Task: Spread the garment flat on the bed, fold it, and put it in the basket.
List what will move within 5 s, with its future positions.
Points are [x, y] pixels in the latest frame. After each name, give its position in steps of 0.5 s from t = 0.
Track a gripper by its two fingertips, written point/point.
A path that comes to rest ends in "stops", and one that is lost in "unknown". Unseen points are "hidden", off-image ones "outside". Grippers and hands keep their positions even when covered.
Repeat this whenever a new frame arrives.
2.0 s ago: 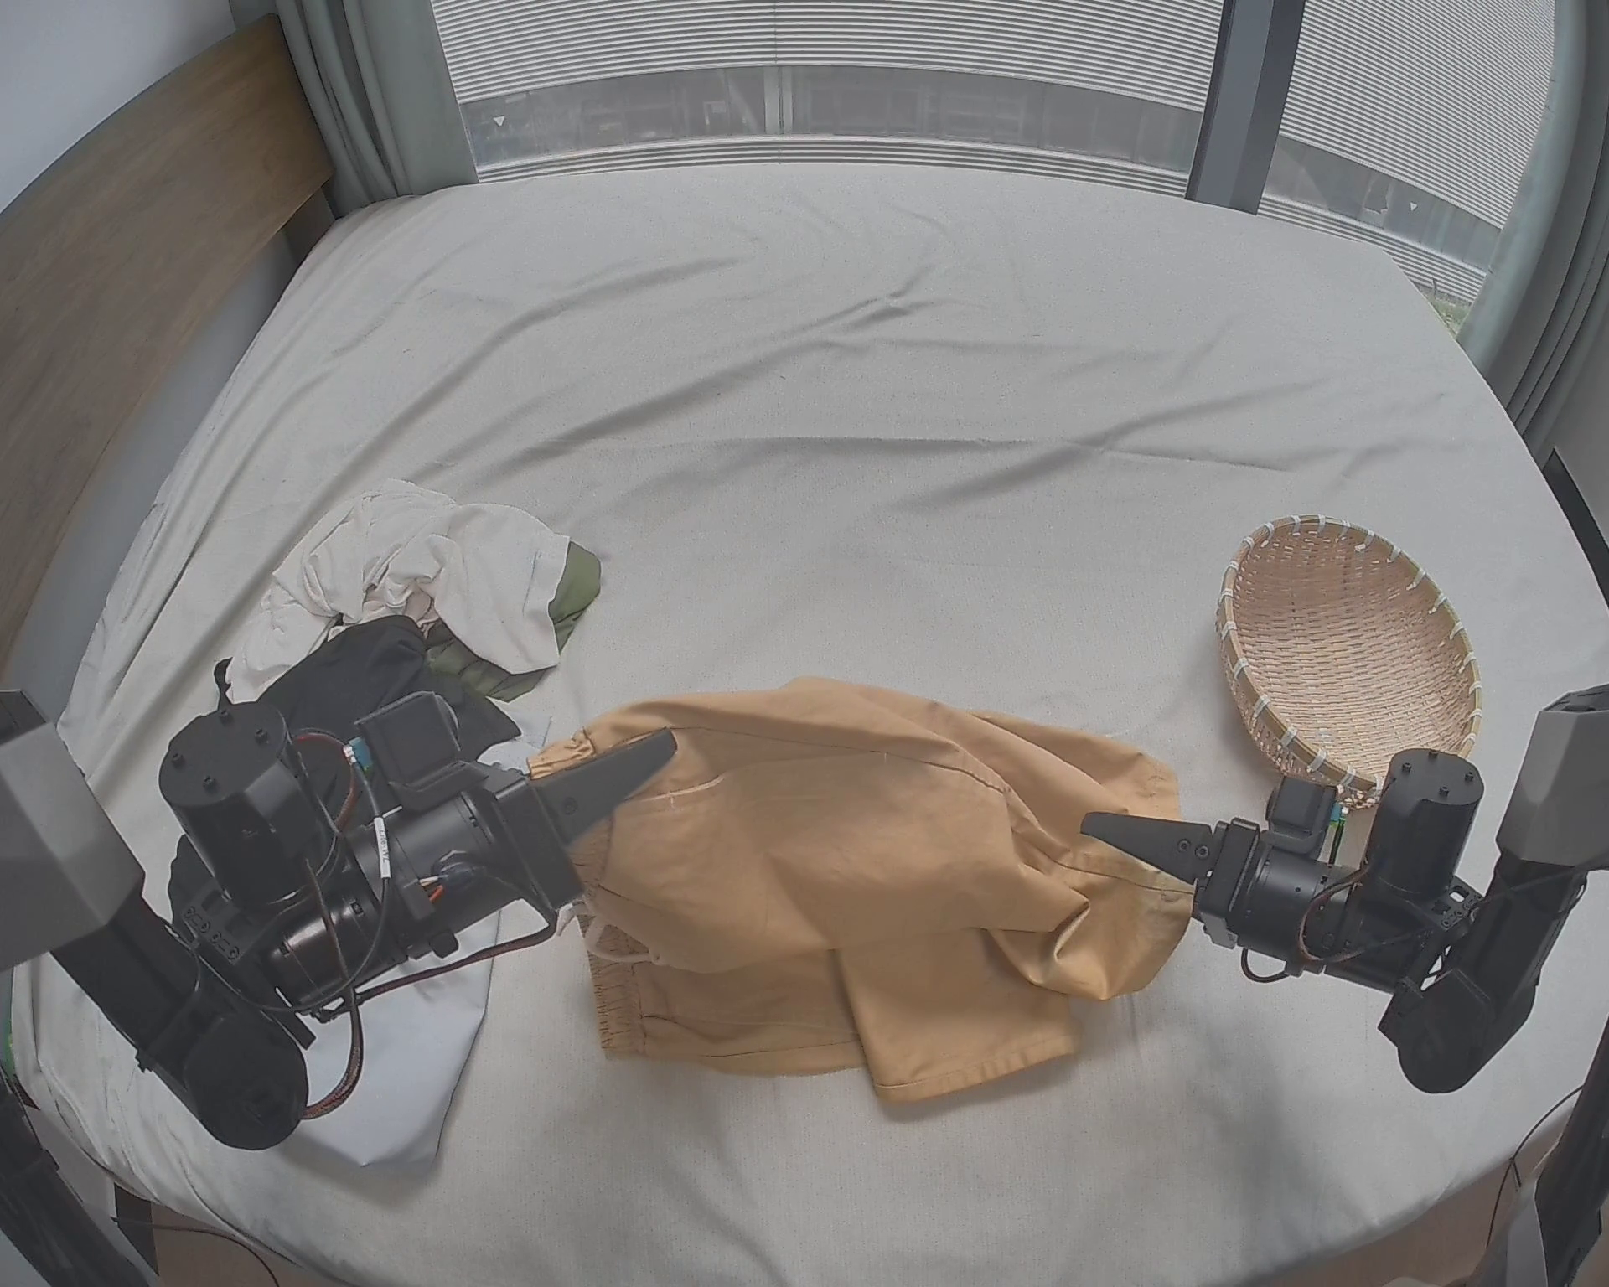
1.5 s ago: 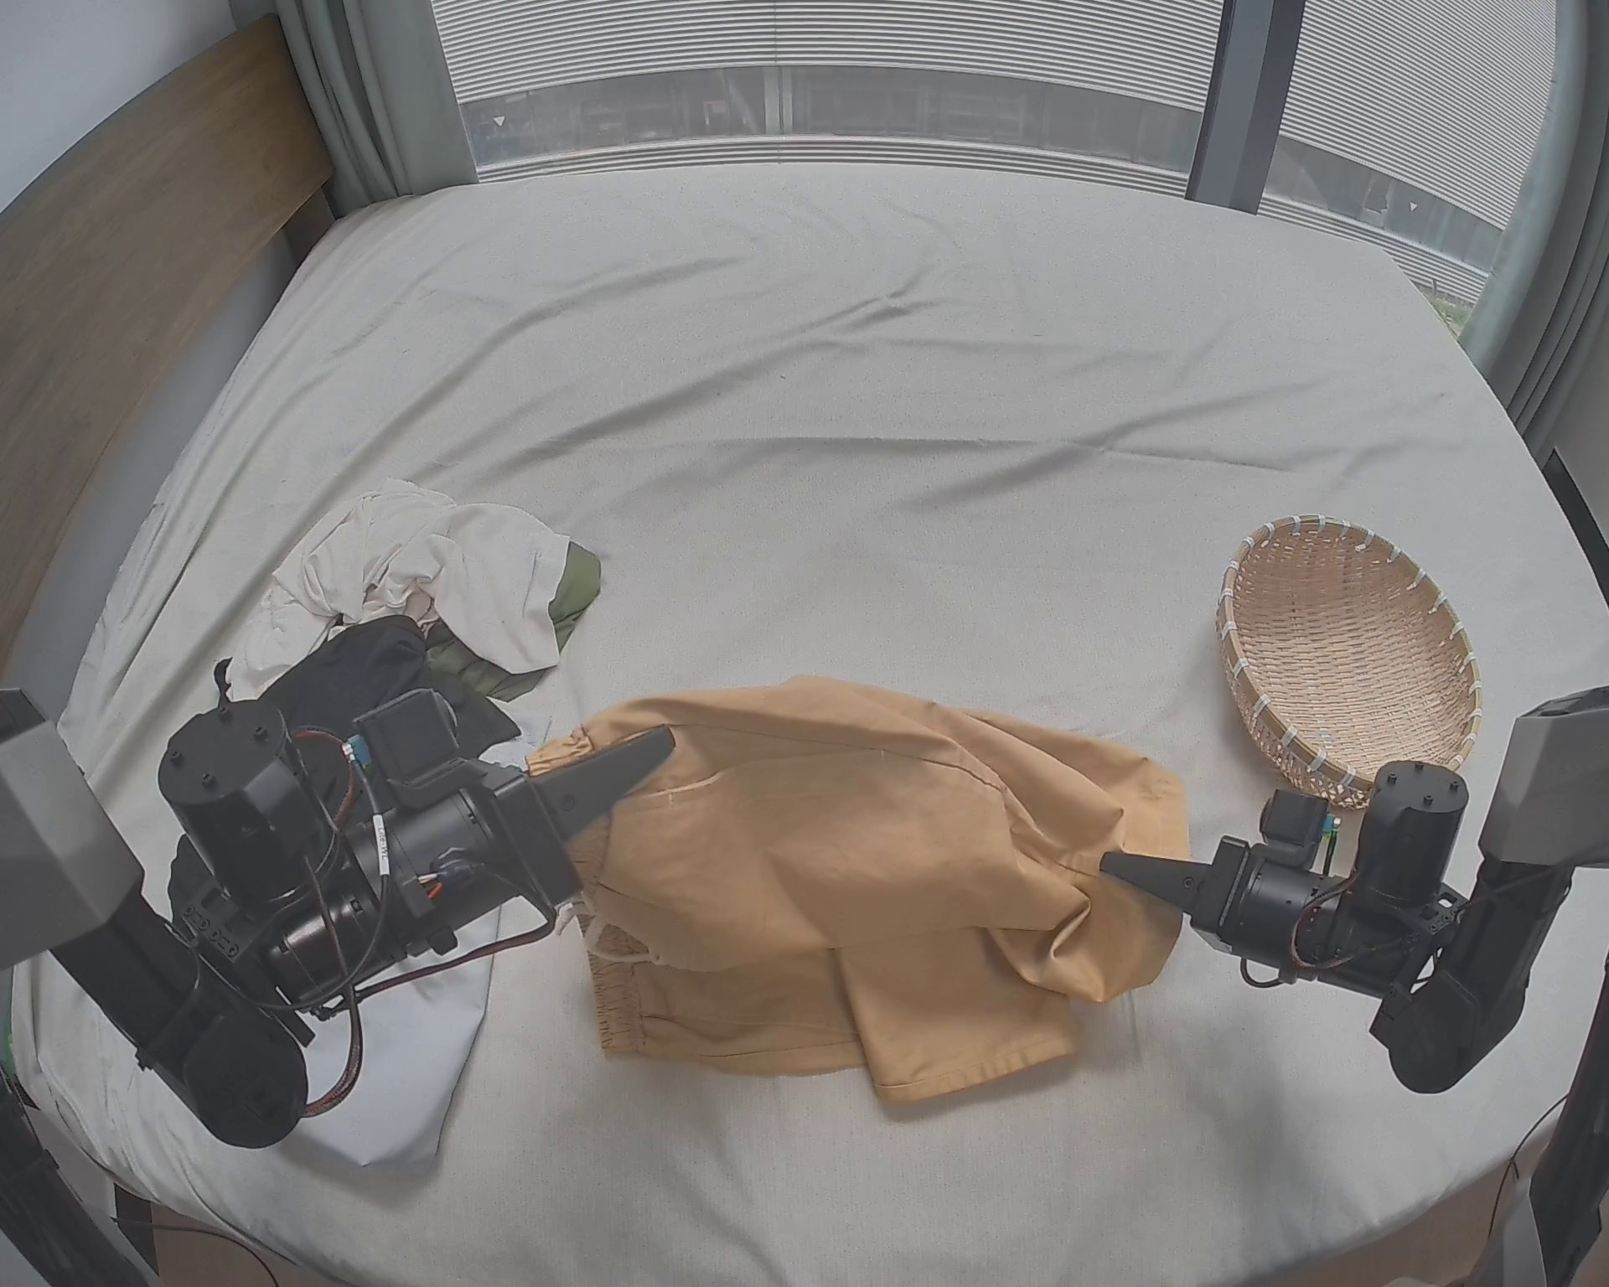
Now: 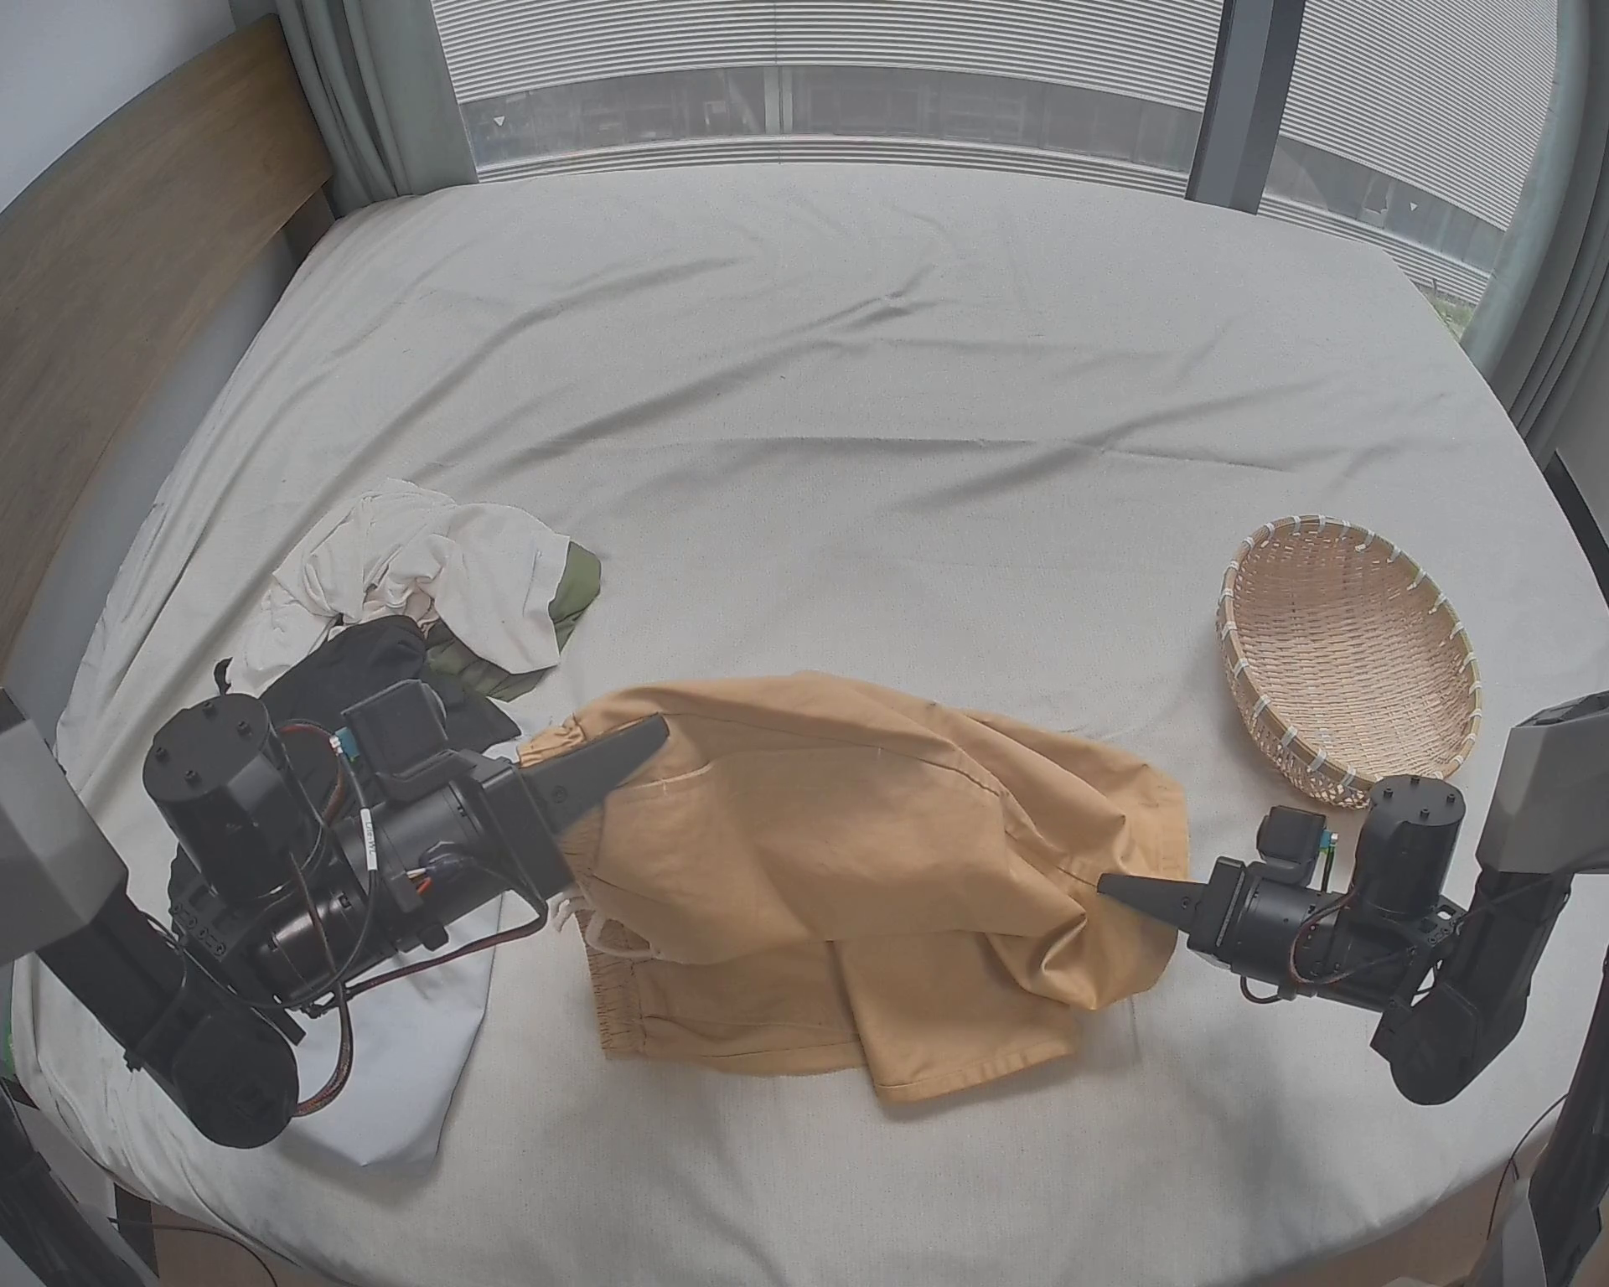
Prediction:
tan drawstring shorts: [860, 872] [876, 824] [891, 784] [906, 758] [920, 732] [893, 732] [867, 732] [860, 730] [855, 727] [841, 756] [832, 776]
robot's left gripper: [654, 724]/[659, 725] [674, 671]/[679, 673] [636, 597]/[641, 600] [549, 563]/[553, 565] [516, 571]/[520, 572] [514, 559]/[518, 559] [527, 523]/[531, 521] [563, 517]/[567, 516] [551, 506]/[565, 498] [534, 578]/[595, 532] [509, 699]/[576, 654]
robot's right gripper: [1107, 875]/[1109, 876] [1194, 788]/[1195, 790] [1380, 614]/[1379, 617] [1466, 556]/[1465, 559] [1463, 562]/[1462, 564] [1390, 567]/[1389, 570] [1308, 526]/[1309, 529] [1256, 487]/[1257, 490] [1219, 459]/[1225, 470] [1187, 488]/[1218, 538] [1169, 606]/[1200, 645]

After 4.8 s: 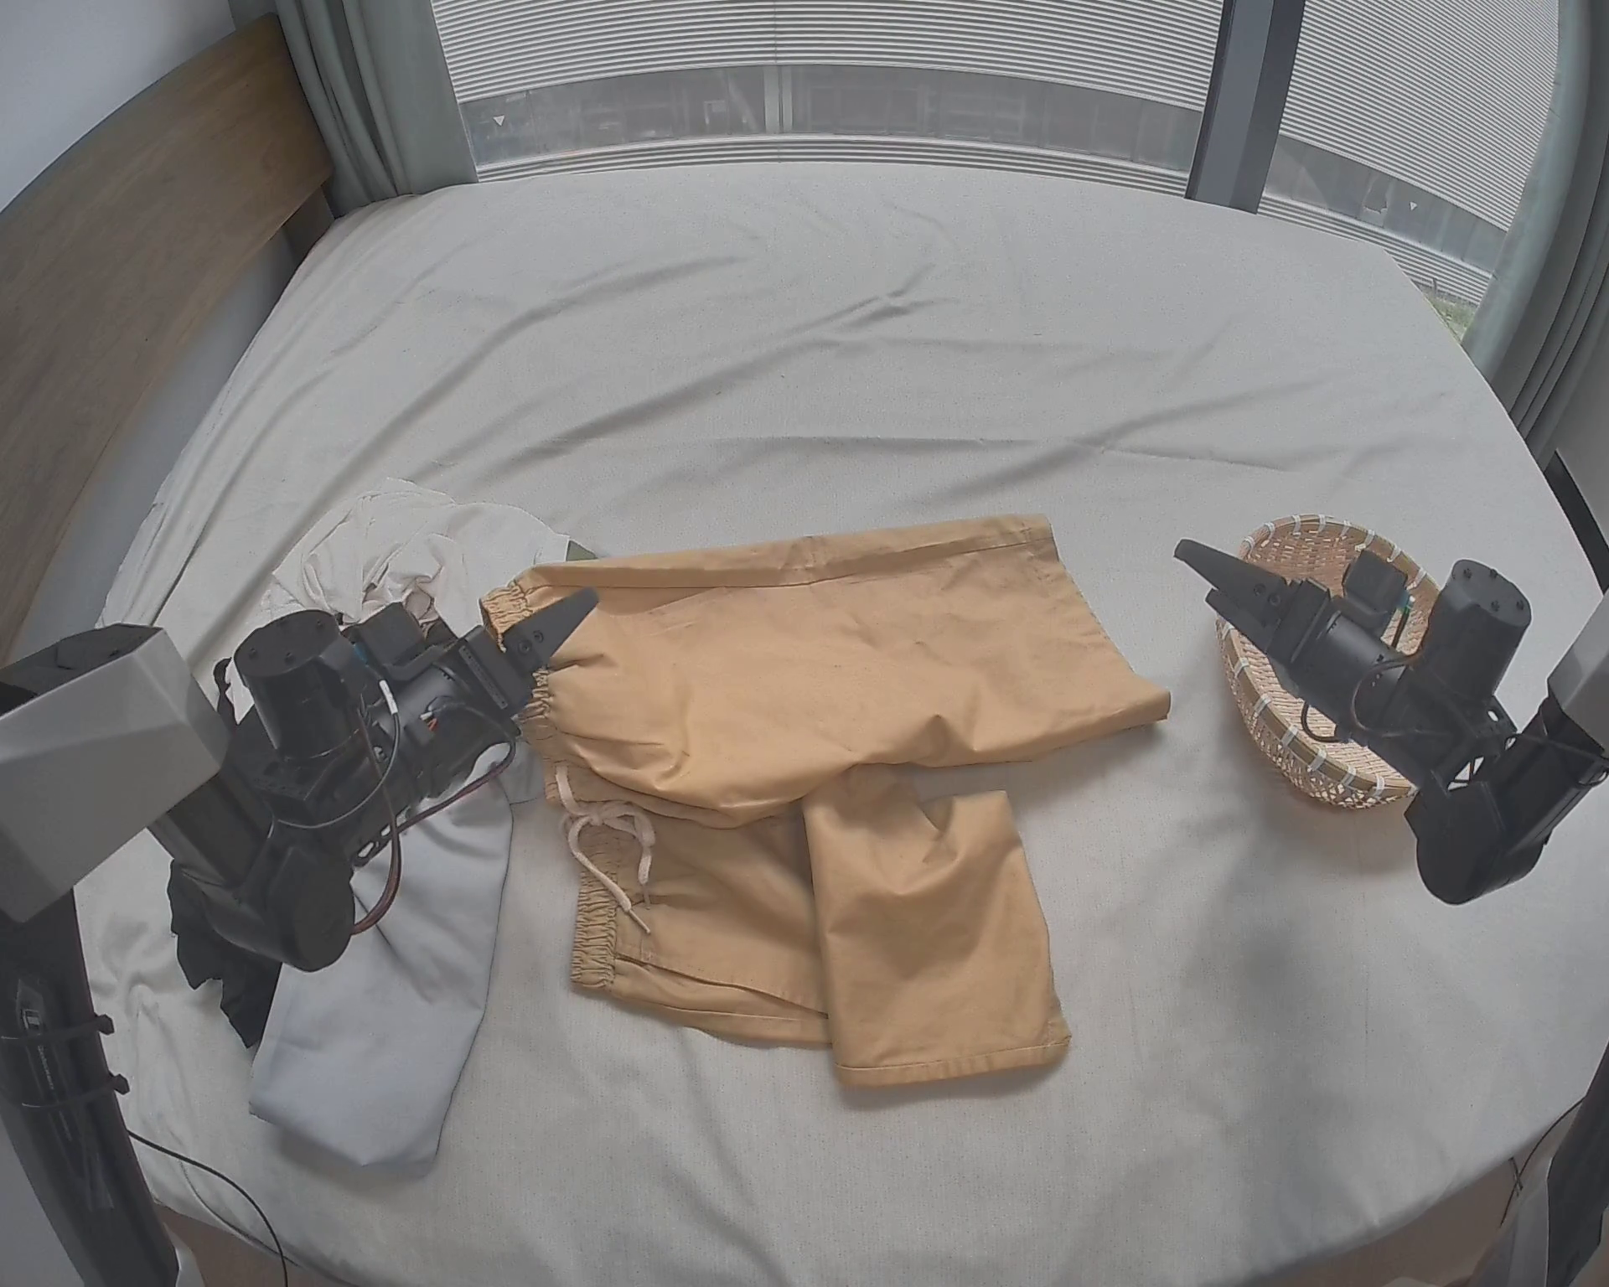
robot's left gripper: [524, 658]/[588, 610] [509, 761]/[579, 726] [524, 871]/[607, 862] [534, 885]/[618, 877] [539, 891]/[623, 884] [544, 897]/[629, 891] [545, 911]/[630, 905] [545, 919]/[631, 914] stops
robot's right gripper: [1184, 554]/[1213, 599] [1119, 721]/[1162, 739] [1051, 862]/[1112, 866] [1011, 901]/[1077, 901] [1018, 910]/[1029, 910] [1060, 904]/[1064, 904] [950, 951]/[954, 950] [929, 972]/[991, 957] [1024, 923]/[1091, 929] [1020, 897]/[1087, 920] [967, 900]/[1036, 922]

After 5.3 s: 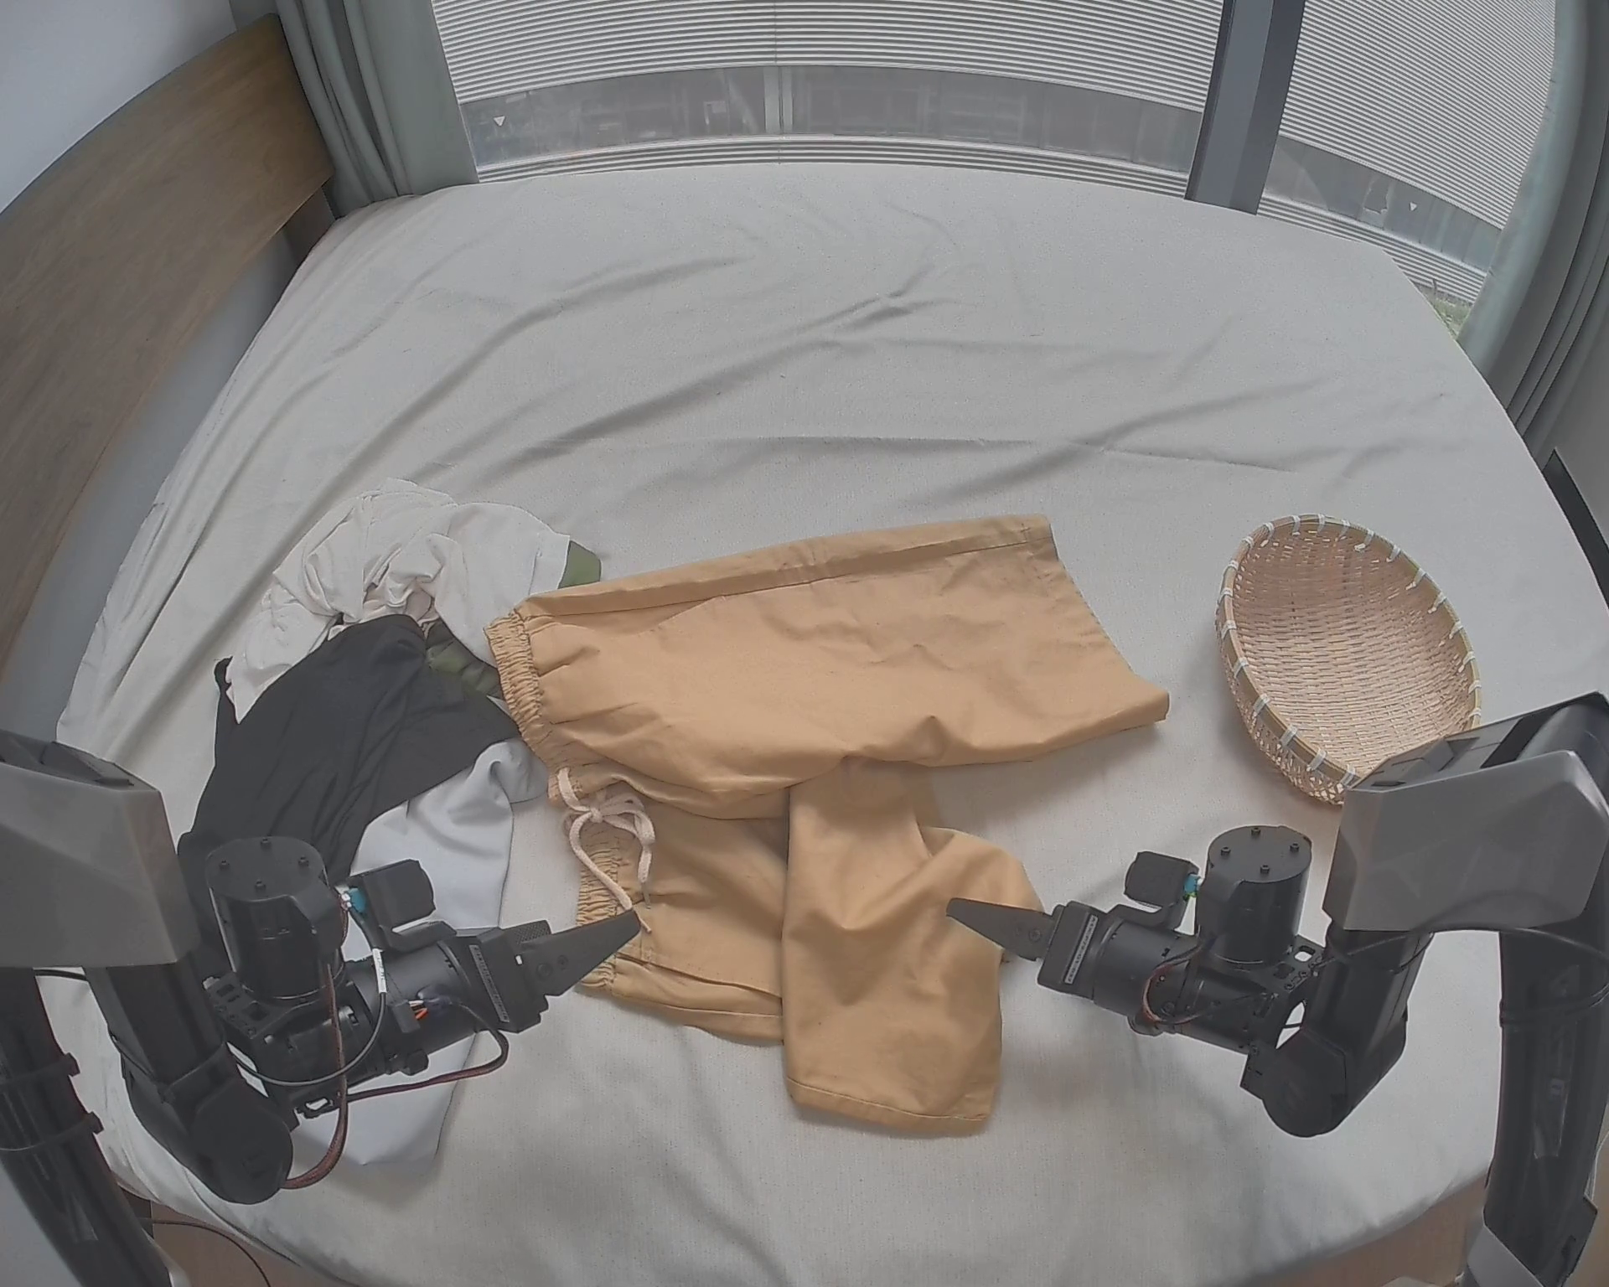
robot's right gripper: [955, 896]/[1023, 920] [957, 848]/[1014, 891] [958, 809]/[1010, 858] [955, 744]/[1002, 799] [1003, 768]/[1052, 821] [1012, 832]/[1065, 883] [966, 829]/[1018, 880] [970, 765]/[1014, 825] [997, 795]/[1004, 806] [1067, 770]/[1069, 773] [1151, 747]/[1153, 750]

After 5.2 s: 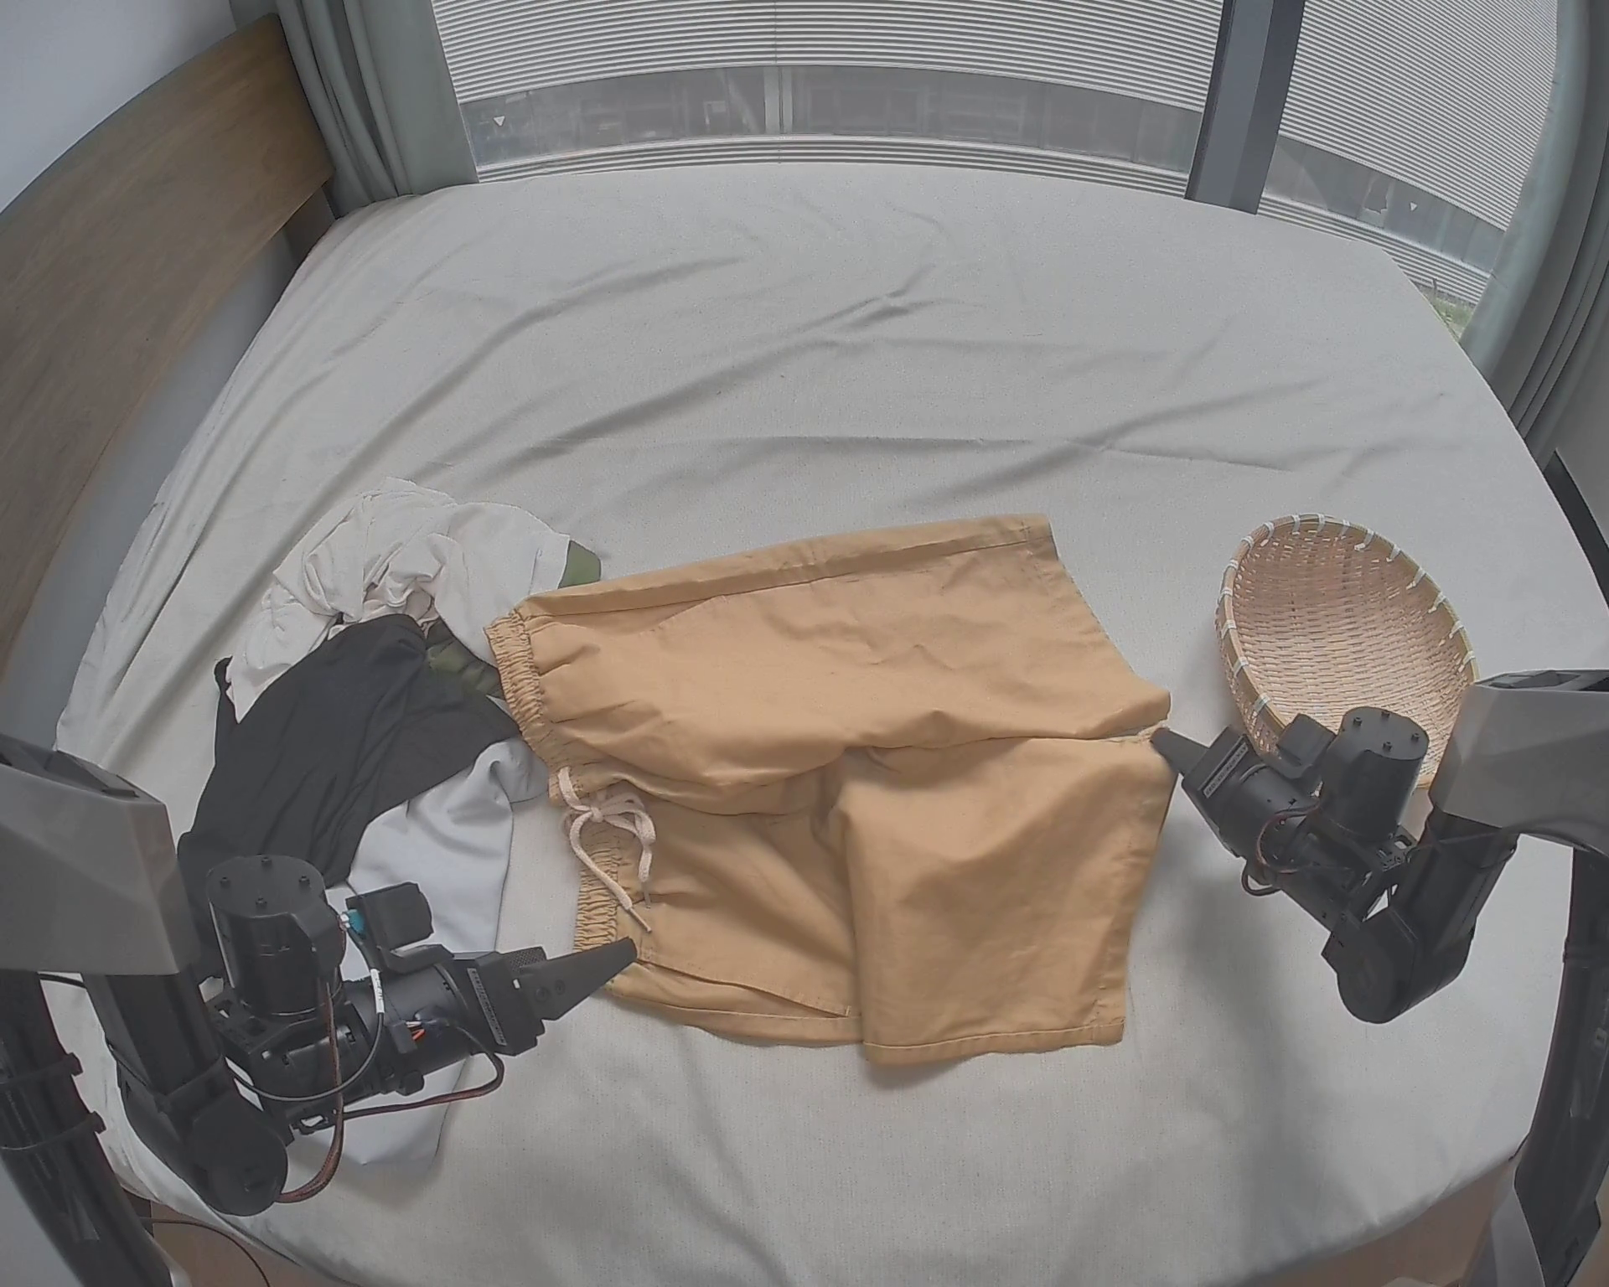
robot's left gripper: [542, 953]/[629, 949] [529, 975]/[614, 969] [518, 996]/[603, 987] [535, 1001]/[620, 991] [569, 965]/[652, 952] [612, 959]/[622, 957] [578, 953]/[584, 952] [573, 947]/[580, 945] [572, 946]/[578, 945] [568, 965]/[574, 964] [543, 1024]/[549, 1023]
robot's right gripper: [1165, 723]/[1167, 726] [1168, 713]/[1171, 716] [1142, 676]/[1201, 732] [1119, 698]/[1183, 752] [1125, 720]/[1190, 772] [1132, 745]/[1197, 796] [1113, 880]/[1188, 917] [1073, 965]/[1155, 993] [1094, 1012]/[1108, 1016] [1127, 1025]/[1133, 1026] [1144, 1045]/[1150, 1045]

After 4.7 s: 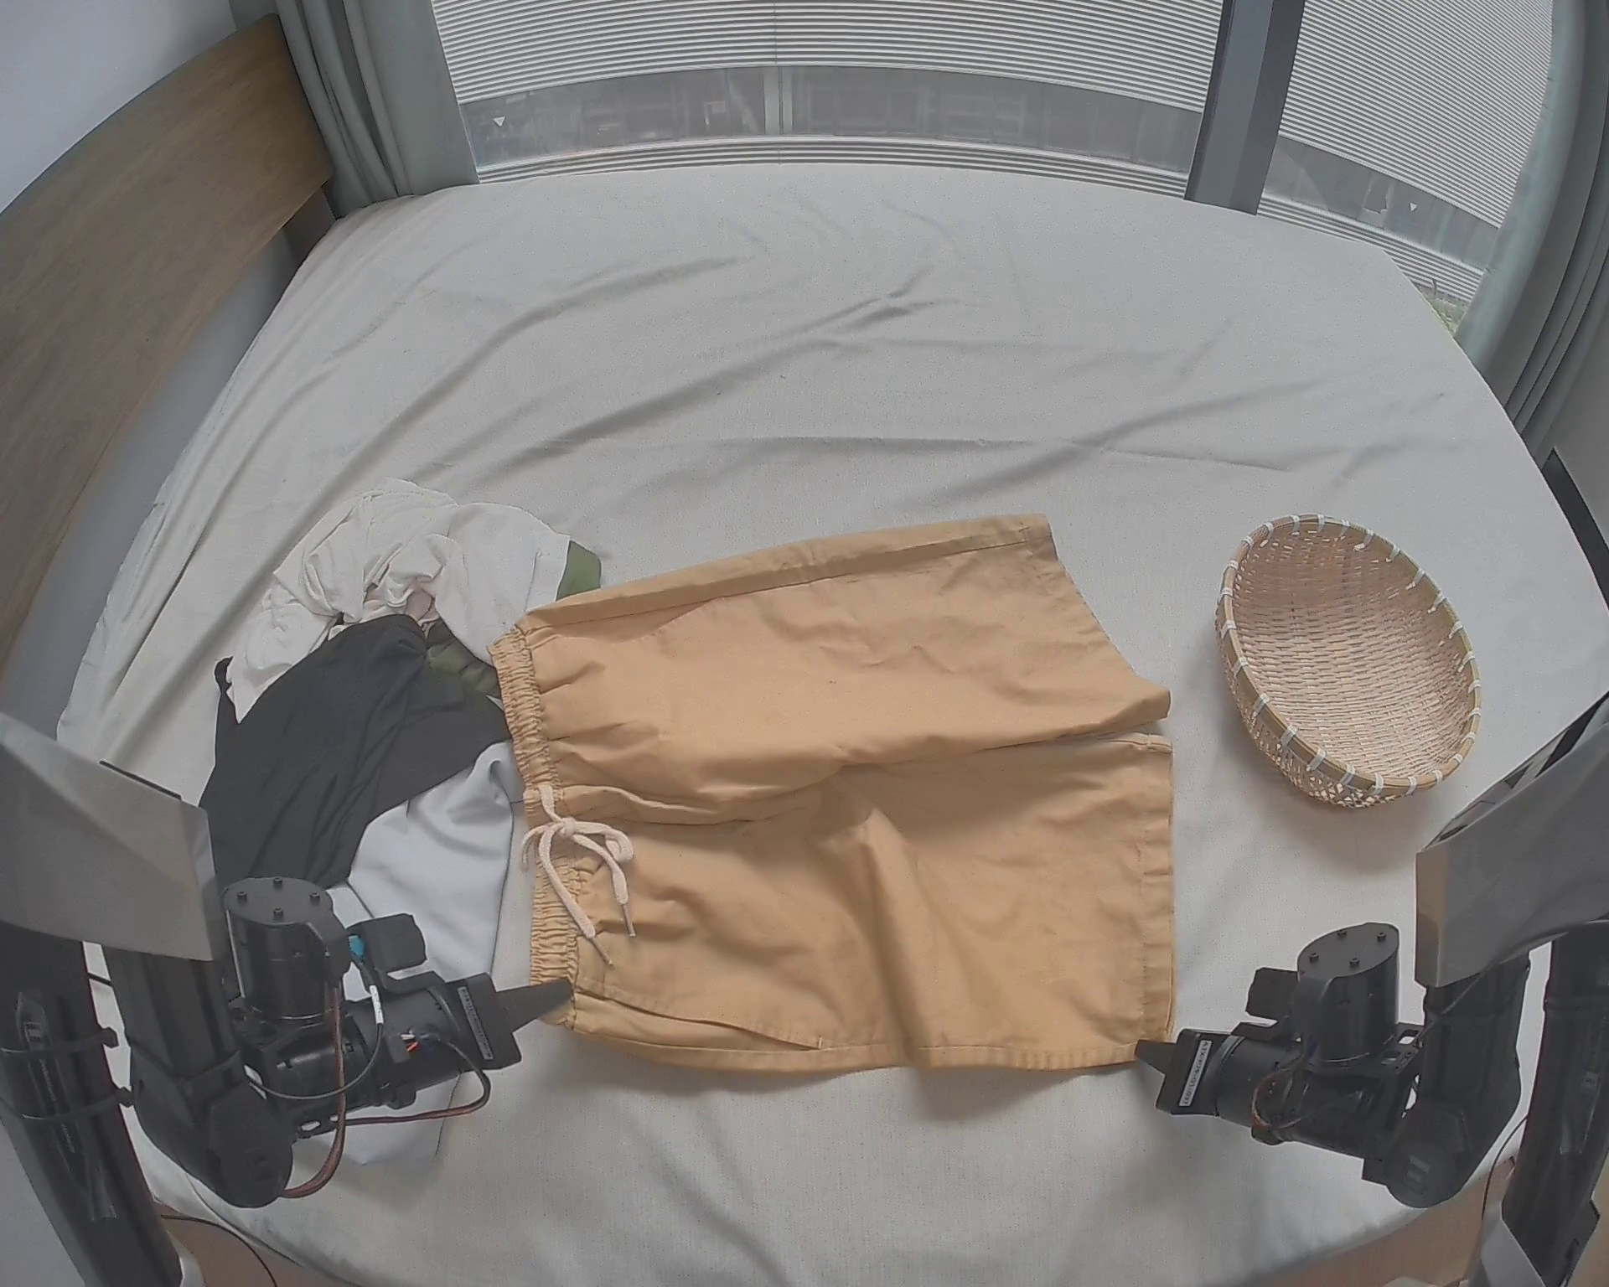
tan drawstring shorts: [855, 807] [851, 819] [850, 824] [850, 824] [850, 840] [849, 849] [846, 840] [844, 832] [844, 807] [841, 750] [835, 733]
robot's left gripper: [558, 996]/[564, 995] [542, 1028]/[548, 1028] [543, 1043]/[550, 1043] [543, 1044]/[549, 1044] [536, 1036]/[542, 1036] [534, 1114]/[541, 1115] [534, 1156]/[541, 1157] [529, 1023]/[535, 1024] [512, 943]/[518, 942] [494, 880]/[499, 877] [495, 876]/[500, 873]
robot's right gripper: [1144, 1041]/[1150, 1042] [1145, 1048]/[1152, 1048] [1108, 1051]/[1200, 1052] [1122, 1018]/[1166, 1022] [1160, 1041]/[1165, 1041] [1163, 1080]/[1169, 1079] [1157, 1106]/[1163, 1105] [1179, 977]/[1184, 977] [1216, 770]/[1220, 771] [1237, 614]/[1241, 616] [1222, 580]/[1226, 582]

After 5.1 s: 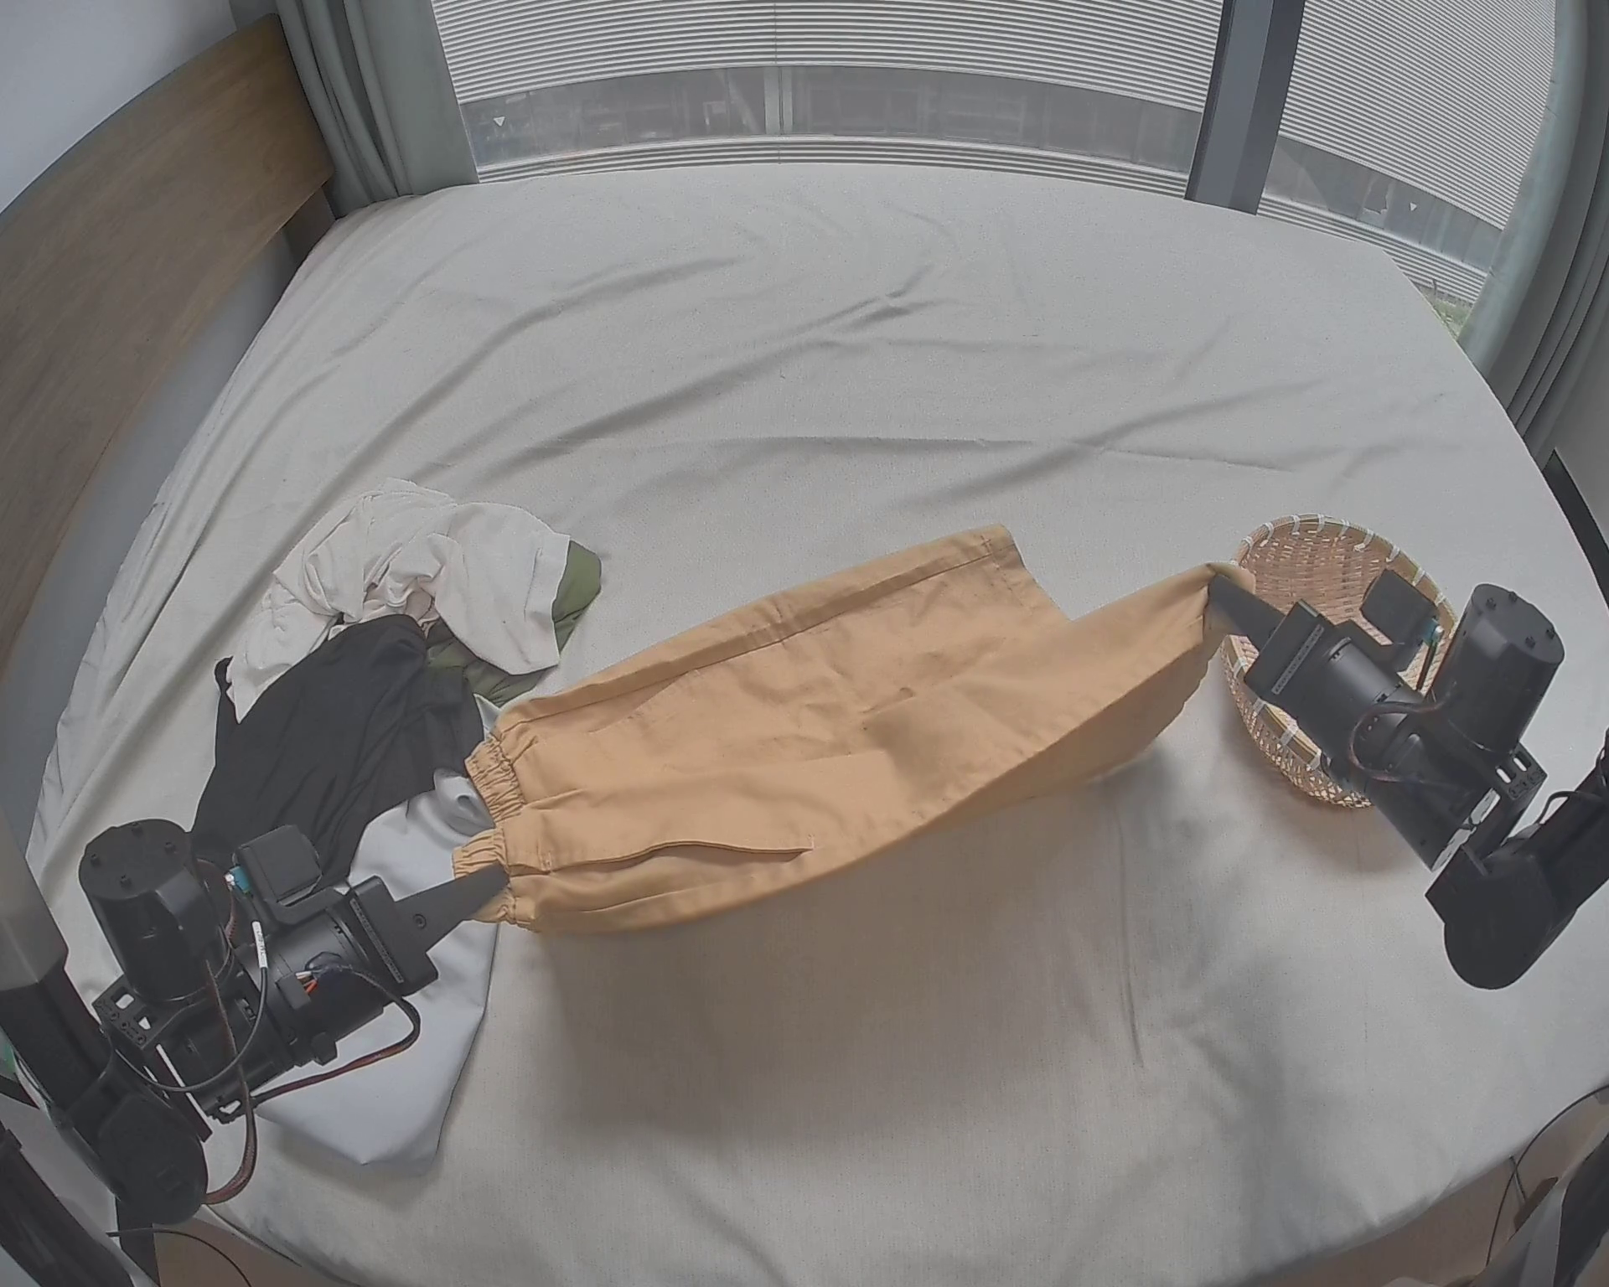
robot's left gripper: [494, 877]/[499, 874] [489, 874]/[493, 870] [496, 871]/[500, 867] [489, 807]/[492, 801] [476, 793]/[480, 785] [448, 824]/[493, 740] [522, 822]/[597, 769] [537, 849]/[638, 838] [538, 864]/[640, 854] [535, 870]/[637, 860] [524, 873]/[626, 860]
robot's right gripper: [1223, 570]/[1226, 572] [1230, 505]/[1234, 508] [1191, 516]/[1195, 519] [1127, 486]/[1131, 489] [1070, 483]/[1087, 496] [1042, 518]/[1116, 569] [1090, 650]/[1159, 706] [1081, 701]/[1146, 765] [1049, 694]/[1115, 756] [1027, 649]/[1081, 708] [1068, 712]/[1070, 715]

